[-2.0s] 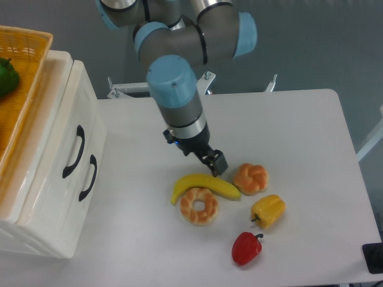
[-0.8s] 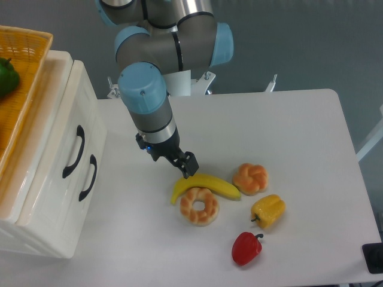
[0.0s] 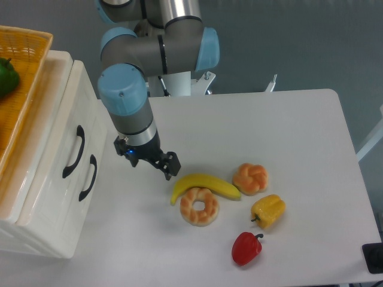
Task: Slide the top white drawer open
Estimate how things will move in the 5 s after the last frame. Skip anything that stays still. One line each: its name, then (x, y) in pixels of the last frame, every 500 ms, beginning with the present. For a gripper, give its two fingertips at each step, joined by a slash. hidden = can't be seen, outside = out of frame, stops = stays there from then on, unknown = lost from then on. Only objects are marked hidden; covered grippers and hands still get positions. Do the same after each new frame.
gripper: (169, 177)/(137, 165) (155, 174)/(121, 166) (148, 173)/(113, 165) (148, 164)/(113, 156) (133, 161)/(96, 153) (131, 163)/(93, 155) (124, 160)/(86, 152) (122, 157)/(84, 149) (118, 158)/(80, 150) stops

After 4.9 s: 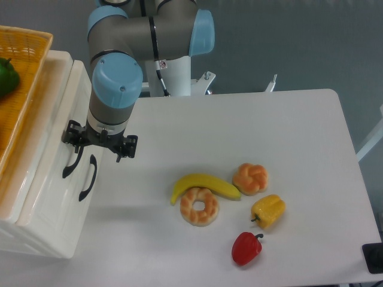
top white drawer: (57, 152) (57, 152) (57, 152) (57, 152) (58, 152) (59, 152) (60, 152) (63, 153) (67, 154) (71, 156) (75, 157)
gripper: (117, 159)/(79, 150) (116, 159)/(78, 150) (116, 159)/(78, 151) (116, 159)/(79, 151) (117, 160)/(80, 152) (117, 160)/(80, 151) (123, 159)/(86, 151) (127, 160)/(90, 152) (135, 163)/(97, 155) (149, 166)/(112, 158) (158, 167)/(121, 161)

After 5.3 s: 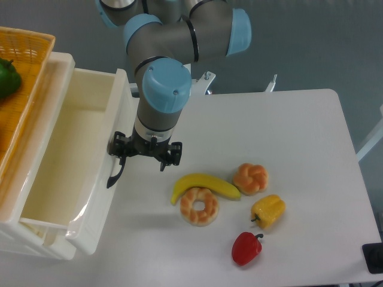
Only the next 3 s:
gripper: (160, 168)/(123, 162) (168, 167)/(131, 163) (165, 168)/(128, 163) (169, 167)/(133, 162) (166, 167)/(129, 162) (170, 164)/(134, 160) (176, 164)/(140, 160)

